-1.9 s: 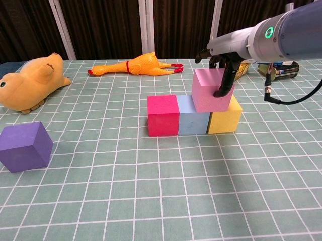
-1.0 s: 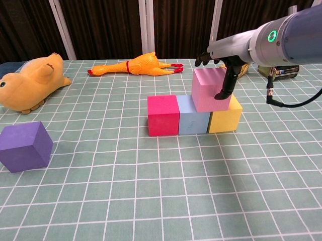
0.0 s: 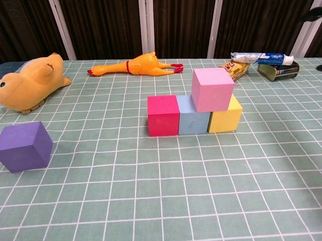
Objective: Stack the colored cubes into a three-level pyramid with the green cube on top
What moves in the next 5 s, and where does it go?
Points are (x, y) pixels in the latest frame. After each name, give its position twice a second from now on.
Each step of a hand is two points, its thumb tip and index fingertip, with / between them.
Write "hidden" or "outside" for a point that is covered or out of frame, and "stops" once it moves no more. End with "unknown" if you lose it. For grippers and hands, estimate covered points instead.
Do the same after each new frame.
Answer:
purple cube: (25, 147) (25, 147) (25, 147) (25, 147) (25, 147) (25, 147) (24, 146) (26, 139) (45, 106) (91, 60) (133, 69)
left robot hand: outside outside outside outside outside (0, 150)/(8, 93) (2, 158)/(21, 101) (7, 146)/(25, 95) (27, 111)/(43, 59) (74, 63)/(88, 9) (120, 69)/(133, 21)

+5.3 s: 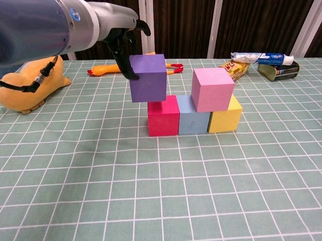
purple cube: (148, 78) (163, 81) (176, 85) (181, 88) (183, 89) (184, 90) stops
left robot hand: (137, 78)/(149, 34) (152, 81)/(163, 38) (167, 84)/(176, 44) (172, 88)/(180, 47) (174, 89)/(182, 49) (175, 91)/(183, 50) (176, 91)/(184, 50) (177, 91)/(184, 50) (176, 95)/(184, 52) (169, 95)/(179, 50) (149, 98)/(161, 52)

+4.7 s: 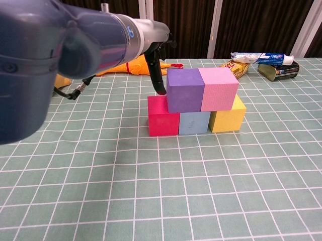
left robot hand: (163, 93)/(174, 47) (138, 104)/(152, 59) (108, 125)/(126, 82) (119, 146)/(139, 104) (128, 149)/(147, 107) (132, 149)/(151, 107) (130, 147)/(149, 105) (118, 128)/(138, 84) (82, 85)/(104, 32) (17, 72)/(26, 3) outside

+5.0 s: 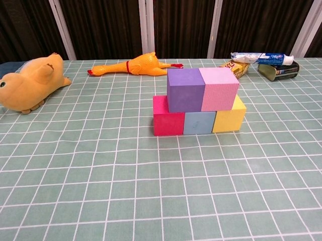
green cube: hidden hidden hidden hidden hidden hidden hidden (300, 22) (259, 30) (230, 36) (219, 40)
right robot hand: outside outside outside outside outside outside outside outside (265, 26)/(254, 2) (231, 33)/(223, 5) (218, 38)/(213, 8)

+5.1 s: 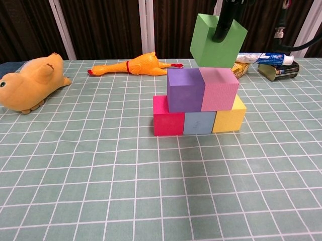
green cube: (217, 41) (213, 48) (211, 53) (212, 55) (211, 55) (210, 55) (209, 56) (210, 58) (209, 59) (208, 60) (204, 59)
right robot hand: (217, 39)/(212, 9) (212, 47)/(207, 15) (210, 52)/(206, 20) (210, 53)/(207, 23) (208, 54)/(206, 23) (207, 55)/(205, 24) (207, 55)/(204, 24) (208, 57)/(205, 26) (205, 59)/(202, 28) (203, 60)/(200, 29) (201, 58)/(197, 28)

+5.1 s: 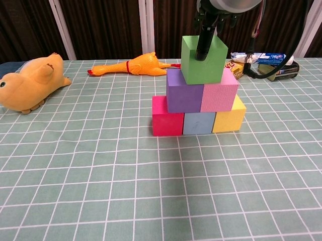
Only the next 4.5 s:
right robot hand: (200, 58)/(196, 28) (201, 59)/(196, 28) (249, 29)/(240, 12) outside outside outside outside outside outside outside

